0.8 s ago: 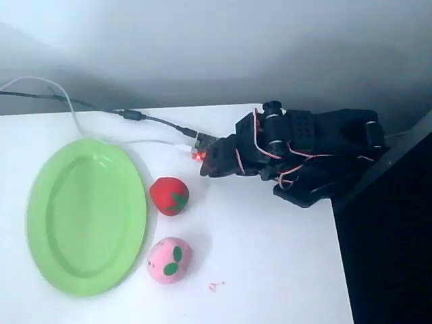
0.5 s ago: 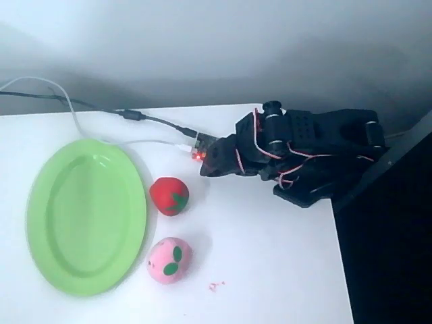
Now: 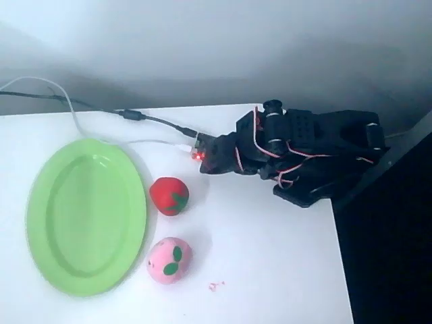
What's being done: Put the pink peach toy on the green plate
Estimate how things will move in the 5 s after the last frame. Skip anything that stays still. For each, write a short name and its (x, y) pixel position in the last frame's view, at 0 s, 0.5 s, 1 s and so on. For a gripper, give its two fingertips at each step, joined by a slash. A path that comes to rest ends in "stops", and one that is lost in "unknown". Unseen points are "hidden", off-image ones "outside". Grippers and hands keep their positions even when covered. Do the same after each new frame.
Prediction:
pink peach toy: (170, 261) (170, 261) (170, 261) (170, 261) (170, 261) (168, 267) (161, 268) (132, 235) (96, 196) (90, 204) (95, 200)
gripper: (189, 167)/(189, 167) (151, 138)/(151, 138) (141, 287)/(141, 287) (143, 294)/(199, 288) (127, 309)/(185, 299) (136, 308)/(165, 303) (141, 305)/(148, 303) (91, 236)/(99, 236) (51, 202)/(58, 201) (44, 212)/(56, 212) (39, 211)/(93, 210)

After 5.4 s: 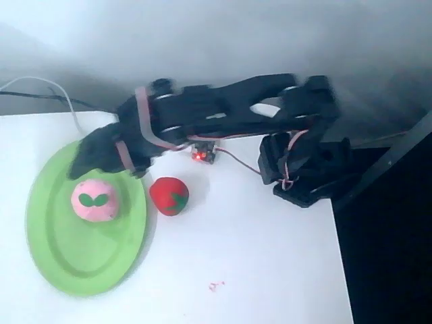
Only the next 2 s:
gripper: (37, 164)/(90, 178) (139, 136)/(140, 136) (176, 163)/(176, 163) (189, 176)/(189, 176) (196, 177)/(196, 177)

